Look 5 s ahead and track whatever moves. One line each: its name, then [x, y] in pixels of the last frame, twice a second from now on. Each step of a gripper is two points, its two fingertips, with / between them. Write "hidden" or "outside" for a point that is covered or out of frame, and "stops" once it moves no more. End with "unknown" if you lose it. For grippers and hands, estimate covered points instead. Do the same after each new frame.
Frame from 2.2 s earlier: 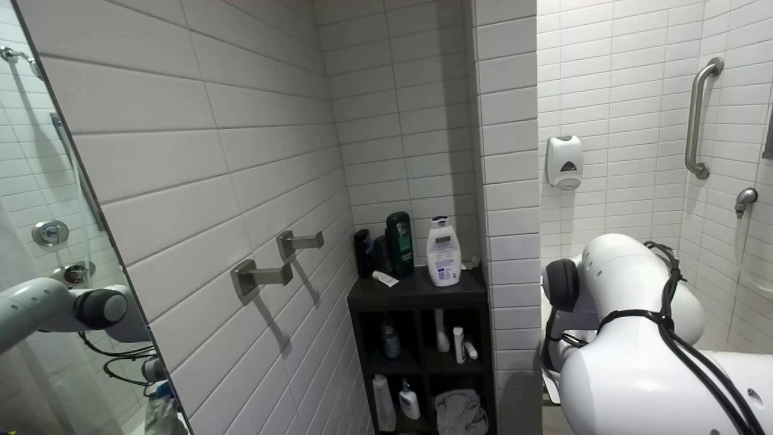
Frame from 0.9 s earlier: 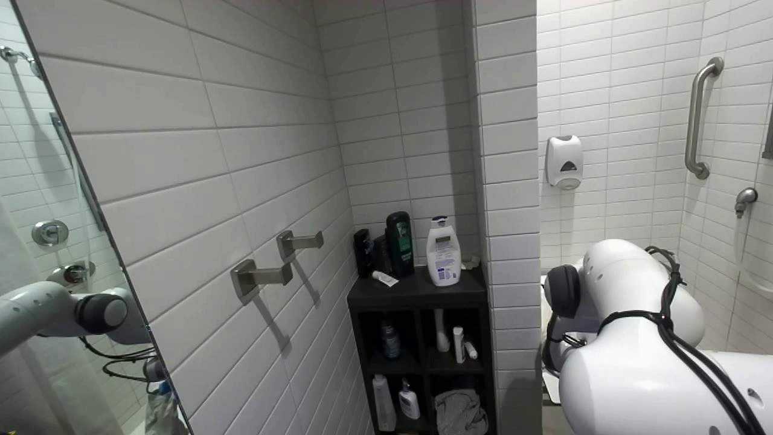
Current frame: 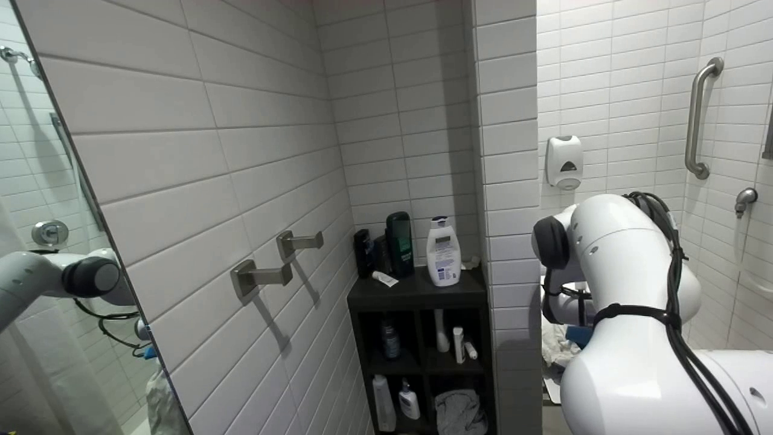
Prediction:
white towel with purple trim: [582, 378] [584, 369] [586, 360] [590, 346] [596, 326] [602, 308] [604, 305] [602, 312] [600, 319] [597, 327] [593, 336]
gripper: [600, 366]/[596, 365] [603, 340]/[599, 339] [611, 297]/[607, 296] [612, 261]/[608, 261] [611, 240]/[606, 240] [600, 189]/[596, 189] [601, 192]/[597, 192] [592, 195]/[588, 195] [588, 200]/[582, 201] [593, 213]/[588, 214] [584, 213]/[578, 214]

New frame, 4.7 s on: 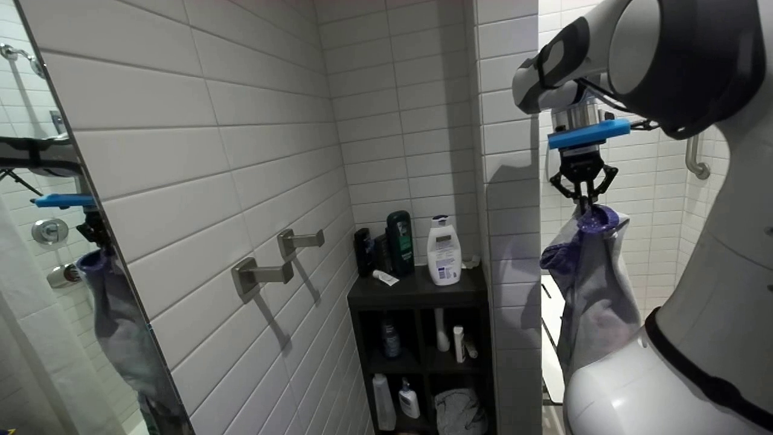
white towel with purple trim: [595, 332] [591, 339] [555, 345] [520, 347] [492, 343] [466, 337] [441, 330] [415, 323] [393, 319] [374, 312] [362, 303]
gripper: [590, 214]/[584, 215] [578, 216]/[572, 217] [537, 232]/[532, 233] [494, 239]/[489, 240] [464, 226]/[460, 227] [466, 232]/[462, 234] [427, 226]/[424, 227] [392, 203]/[389, 204] [371, 194]/[368, 195] [341, 182]/[338, 182] [331, 165]/[328, 165]

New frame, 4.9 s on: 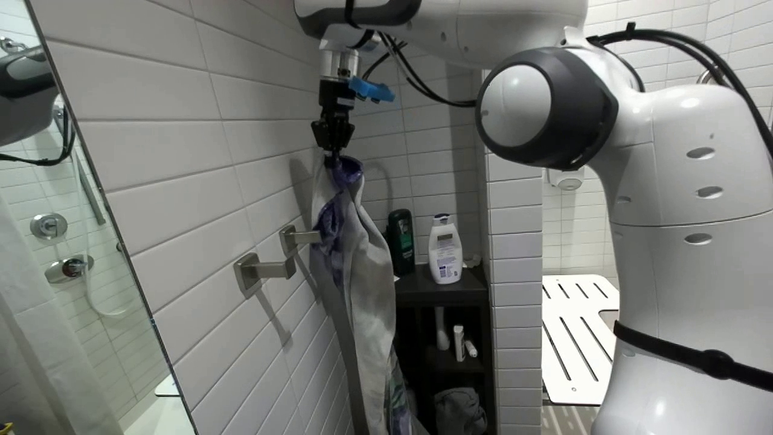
white towel with purple trim: [364, 303] [355, 303] [349, 302] [346, 299] [345, 298] [345, 300] [345, 303] [343, 306] [327, 313] [310, 326] [300, 337]
gripper: [333, 166]/[330, 167] [309, 168]/[307, 168] [296, 170]/[294, 171] [291, 161]/[288, 162] [286, 159]/[283, 159] [289, 168]/[286, 168] [289, 172]/[286, 173] [287, 180]/[283, 181] [272, 190]/[267, 191] [233, 228]/[227, 229] [260, 265]/[249, 269]

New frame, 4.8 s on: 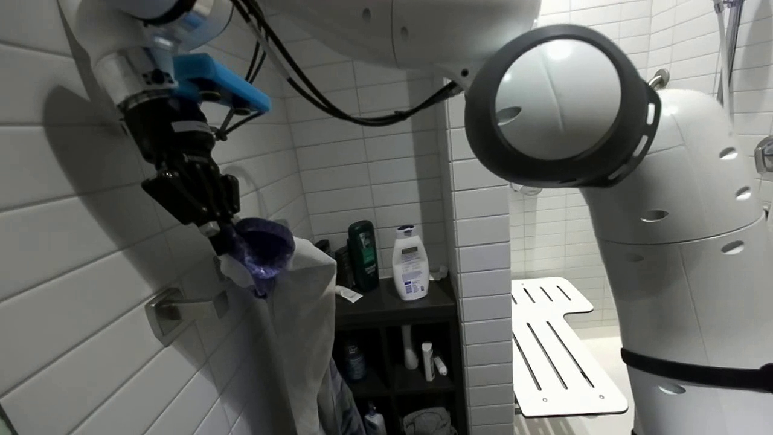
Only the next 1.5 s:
gripper: [236, 248]/[231, 250] [305, 282]/[287, 290] [352, 274]/[329, 287] [395, 214]/[376, 231]

